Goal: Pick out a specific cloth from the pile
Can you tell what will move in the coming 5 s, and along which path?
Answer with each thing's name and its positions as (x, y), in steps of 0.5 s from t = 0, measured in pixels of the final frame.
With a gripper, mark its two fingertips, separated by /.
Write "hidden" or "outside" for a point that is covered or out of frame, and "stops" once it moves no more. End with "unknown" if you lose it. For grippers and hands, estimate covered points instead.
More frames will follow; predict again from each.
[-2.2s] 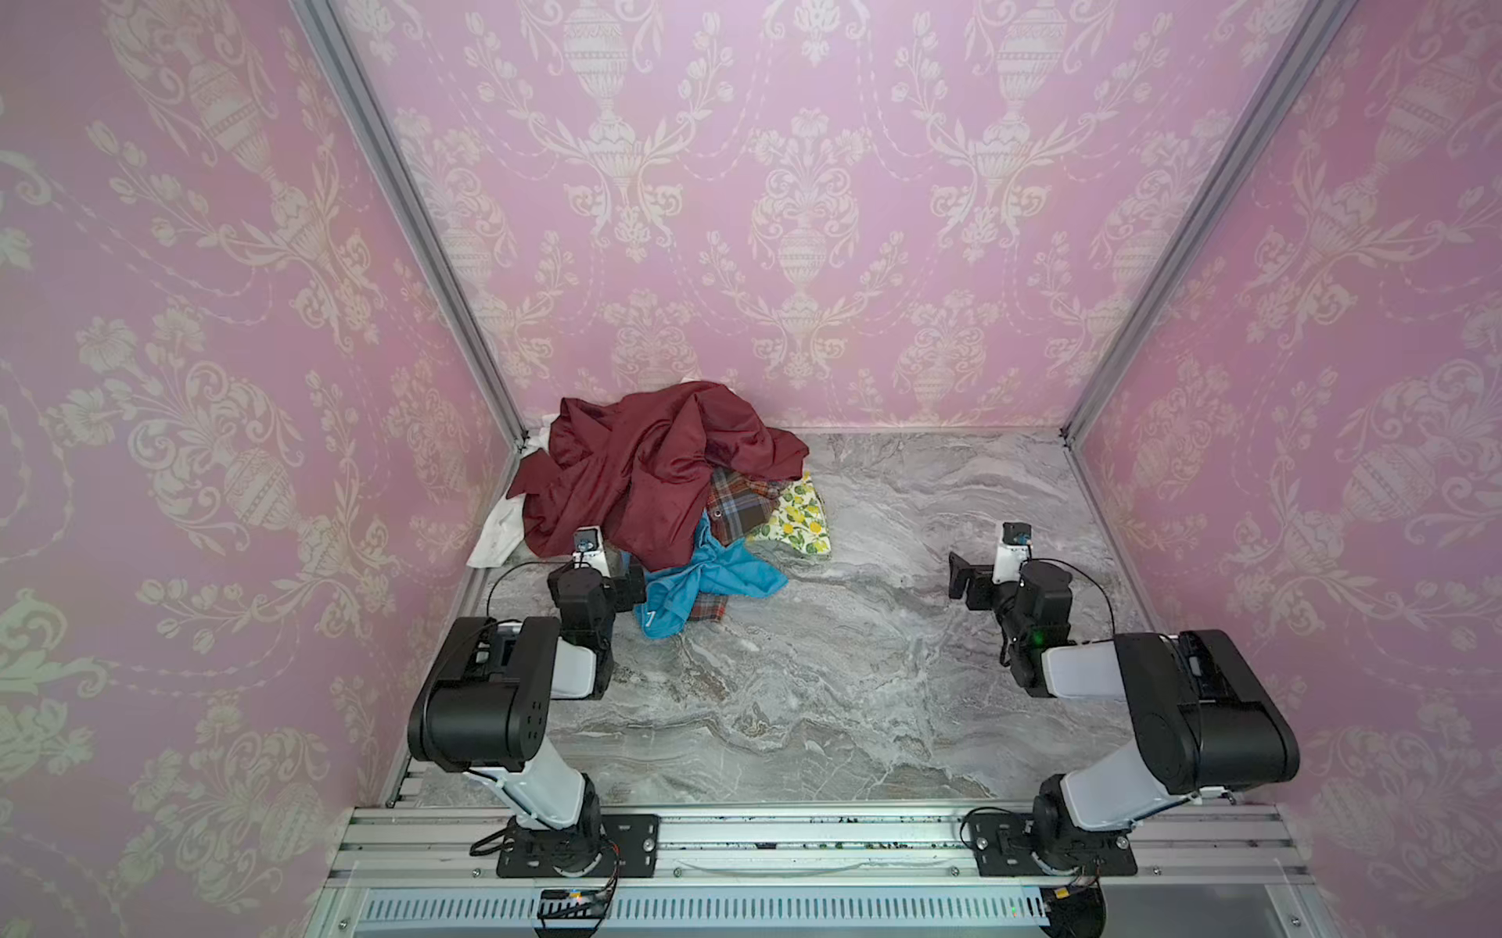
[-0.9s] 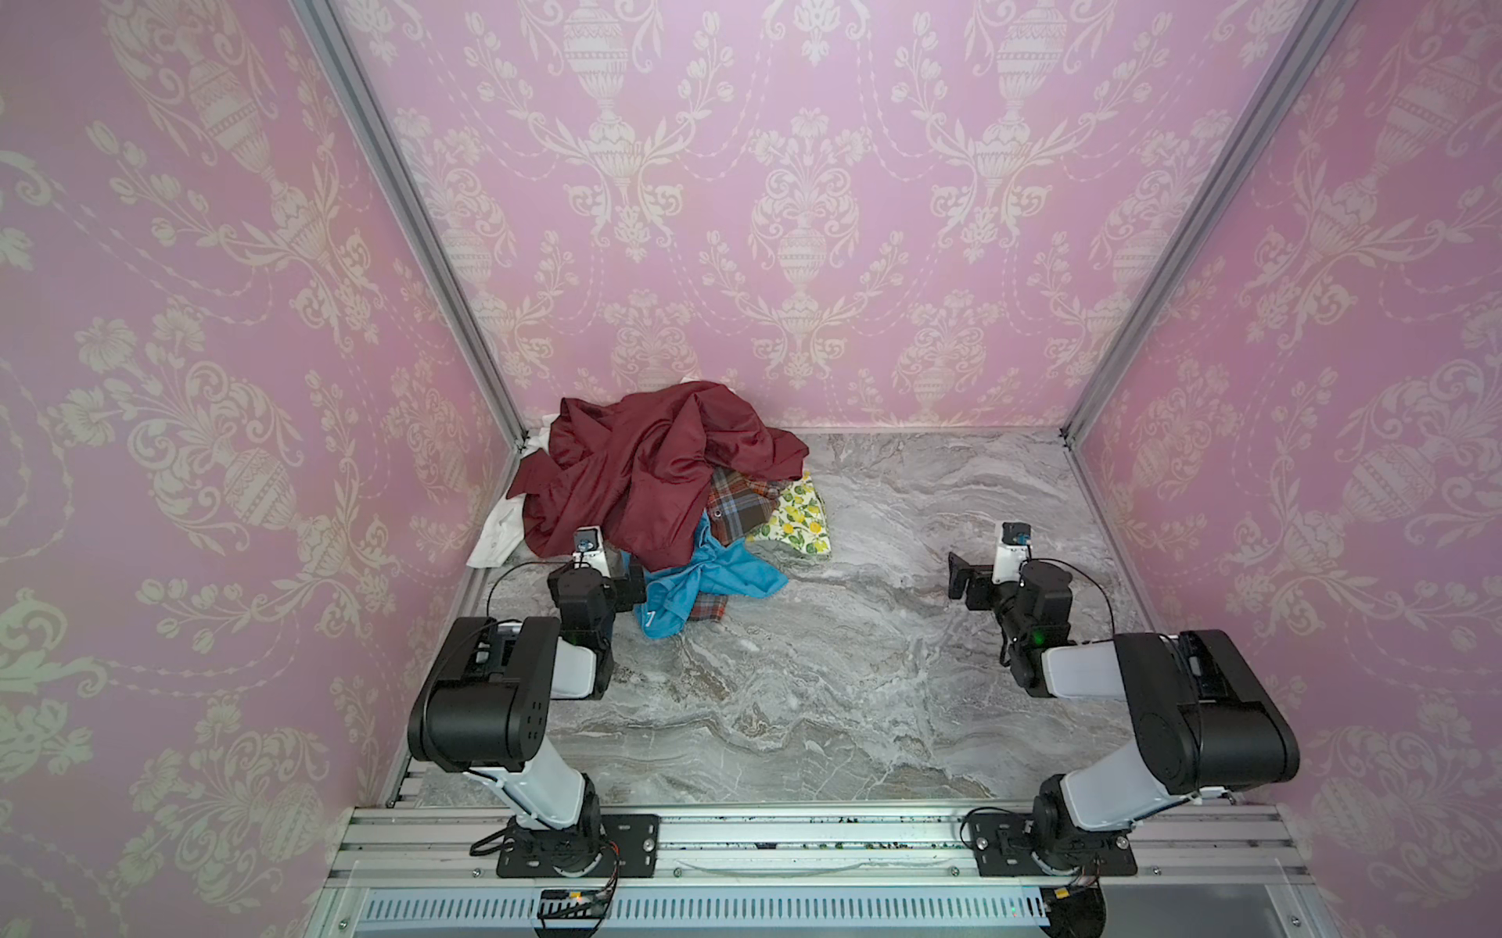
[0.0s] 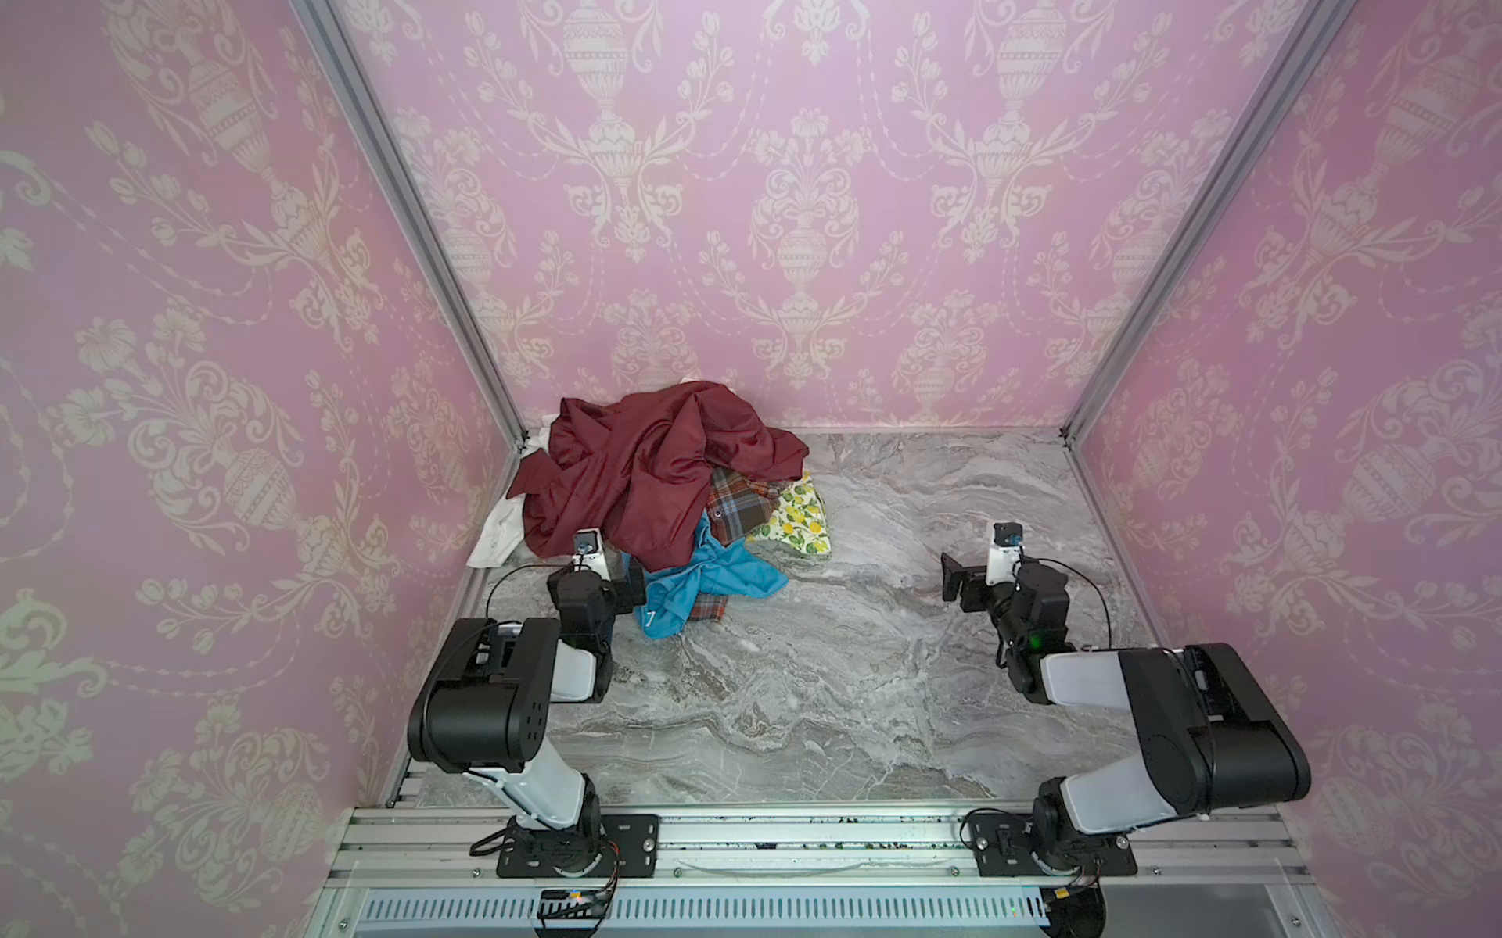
plaid cloth: (730, 521) (730, 521) (730, 521) (730, 521) (730, 521) (730, 521) (730, 521) (729, 520) (725, 511) (718, 494) (710, 482)
maroon cloth: (648, 467) (648, 467) (648, 467) (648, 467) (648, 467) (648, 467) (648, 467) (648, 467) (642, 464) (624, 457) (606, 456)
blue cloth: (697, 579) (697, 579) (697, 579) (697, 579) (697, 579) (697, 579) (697, 579) (697, 579) (703, 570) (710, 545) (709, 501)
robot's left gripper: (574, 566)/(630, 560) (548, 543)/(609, 530) (518, 554)/(571, 522) (554, 578)/(586, 540) (581, 582)/(599, 558) (633, 530)/(666, 521) (638, 554)/(673, 553) (638, 556)/(673, 555) (638, 558)/(673, 557) (631, 555)/(669, 554) (620, 548)/(662, 547)
robot's right gripper: (943, 556)/(998, 551) (930, 559)/(987, 548) (893, 565)/(948, 537) (850, 603)/(893, 558) (820, 606)/(858, 561) (743, 543)/(784, 524) (718, 522)/(759, 512) (731, 512)/(740, 510) (726, 492)/(728, 492) (716, 421)/(718, 420) (697, 350)/(699, 350)

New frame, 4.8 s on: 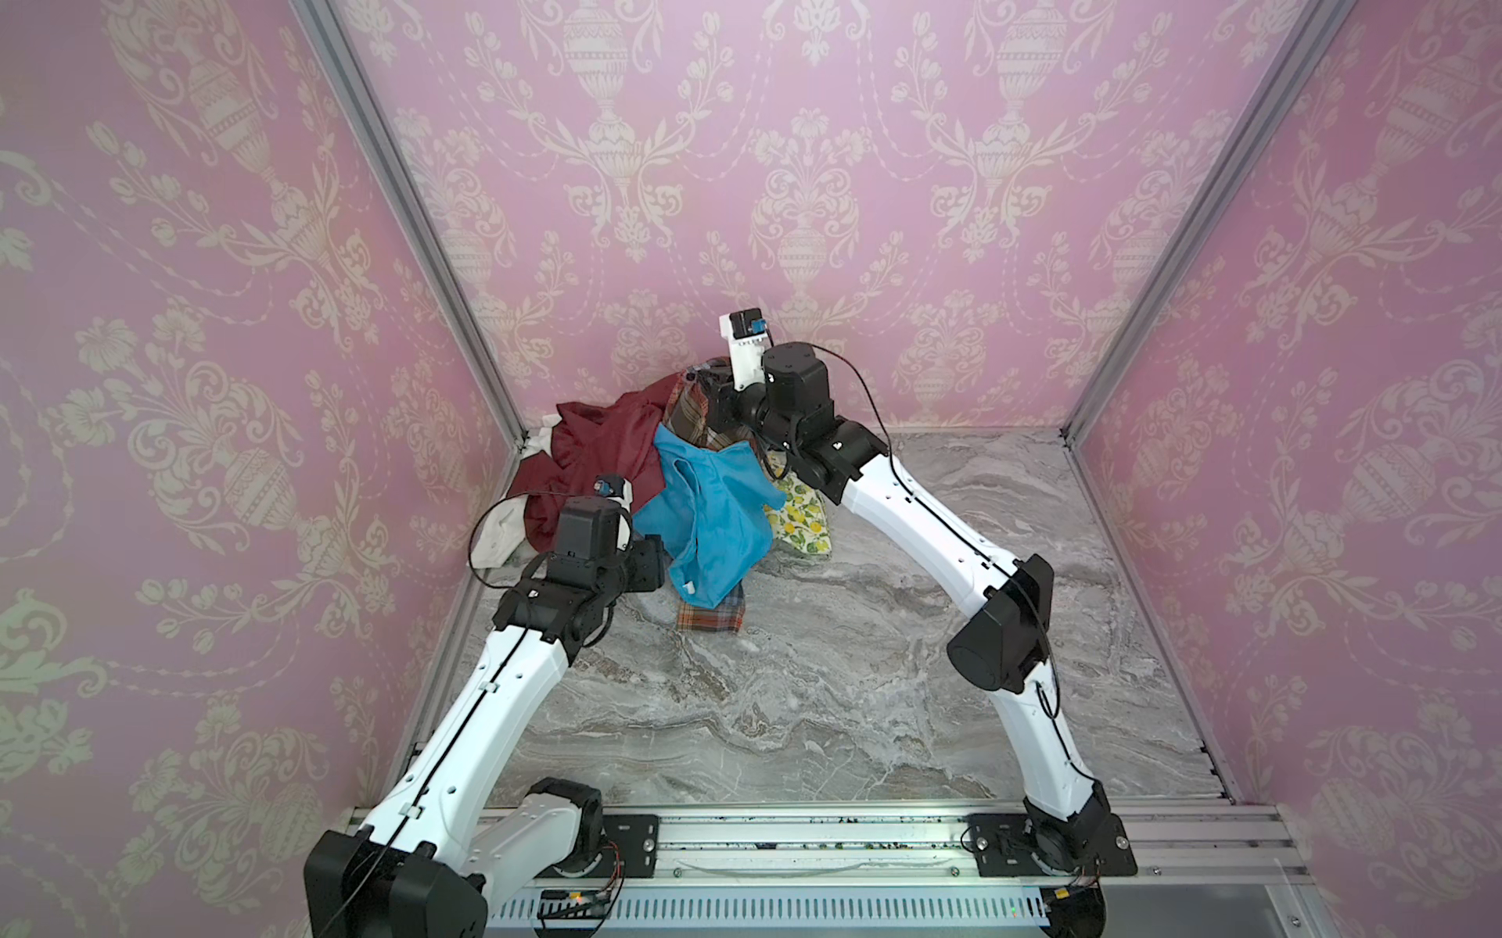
plaid cloth: (711, 485) (709, 476) (711, 476) (711, 476) (716, 485) (721, 483) (719, 469) (717, 455) (713, 434) (700, 395) (692, 366)
blue cloth: (709, 511) (709, 485) (716, 525) (716, 525) (716, 542) (716, 537) (704, 529) (692, 522) (675, 511) (653, 496) (648, 492)
robot's left gripper: (622, 549)/(662, 548) (615, 548)/(658, 546) (611, 544)/(659, 541) (621, 511)/(675, 507) (658, 451)/(709, 460) (681, 407)/(726, 426) (709, 405)/(717, 409) (700, 395)/(703, 396) (661, 331)/(665, 332) (632, 267)/(635, 267) (627, 224)/(631, 224)
robot's right gripper: (701, 371)/(703, 370) (696, 341)/(698, 341) (693, 383)/(694, 382) (691, 383)/(693, 382) (704, 392)/(706, 391) (718, 388)/(719, 388) (717, 389)/(719, 388) (716, 405)/(740, 398) (771, 464)/(809, 446) (781, 497)/(821, 477) (784, 495)/(825, 473)

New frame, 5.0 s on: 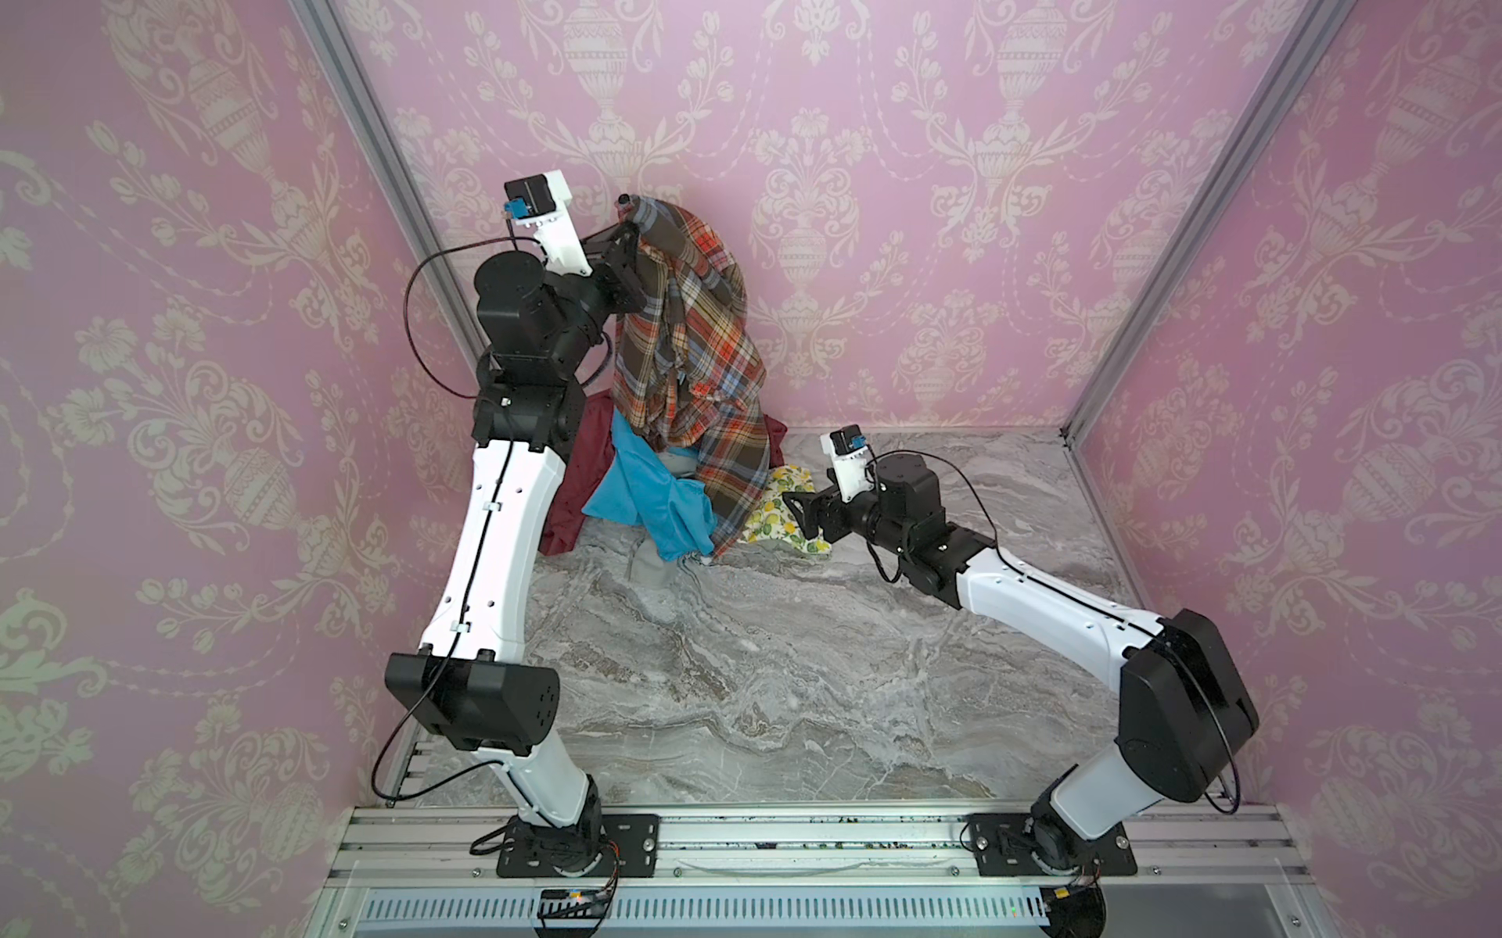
plaid cloth: (692, 366) (718, 372) (743, 378) (764, 379) (782, 377) (800, 375) (924, 352) (1048, 328) (1124, 366) (1049, 469) (1037, 539)
maroon cloth: (603, 469) (610, 469) (617, 469) (622, 474) (625, 482) (629, 490) (629, 488) stops
blue cloth: (648, 492) (657, 502) (665, 512) (672, 527) (678, 545) (683, 563) (695, 566) (706, 570) stops
robot's left gripper: (627, 224)/(631, 224) (628, 195)/(632, 195) (688, 213)/(692, 212) (790, 281)/(793, 281) (755, 338)/(770, 339) (715, 404)/(759, 404) (715, 434)/(761, 439) (720, 458)/(766, 464) (759, 478)/(802, 488) (764, 484)/(806, 494) (765, 489)/(806, 499)
robot's right gripper: (784, 495)/(825, 473) (783, 484)/(829, 459) (772, 430)/(823, 398) (713, 405)/(754, 377) (796, 362)/(800, 360) (832, 305)/(837, 304) (912, 237)/(917, 237) (1075, 174)/(1081, 174) (1185, 248)/(1191, 249) (1084, 383)/(1088, 384) (1078, 477)/(1082, 479)

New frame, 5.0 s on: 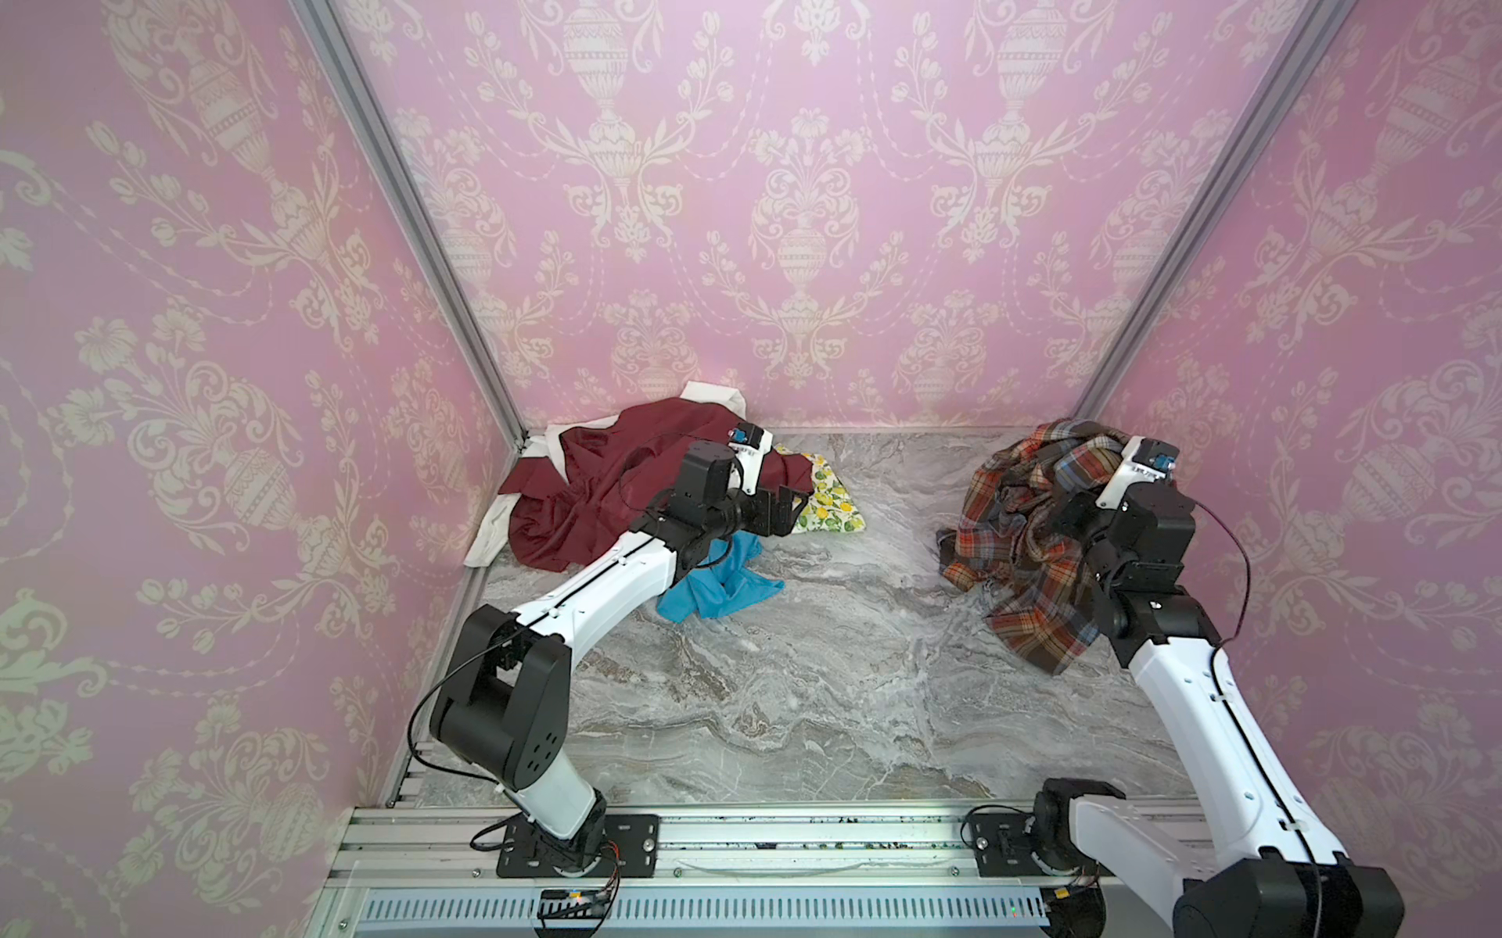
plaid cloth: (1037, 539) (1026, 593) (1028, 598) (1030, 547) (1026, 514) stops
robot's left gripper: (765, 489)/(806, 499) (768, 506)/(809, 515) (769, 515)/(809, 522) (770, 514)/(810, 522) (767, 511)/(808, 519) (753, 506)/(798, 513) (711, 496)/(770, 505) (641, 492)/(708, 496) (546, 545)/(607, 527) (554, 576)/(612, 562) (569, 573)/(626, 564)
robot's right gripper: (1078, 477)/(1082, 479) (1048, 576)/(1051, 579) (1029, 599)/(1032, 602) (1030, 549)/(1033, 554) (1019, 494)/(1029, 512) (1034, 440)/(1063, 480) (1035, 401)/(1083, 441) (983, 446)/(1049, 458) (958, 533)/(1022, 529) (943, 565)/(1001, 560) (957, 559)/(1013, 559)

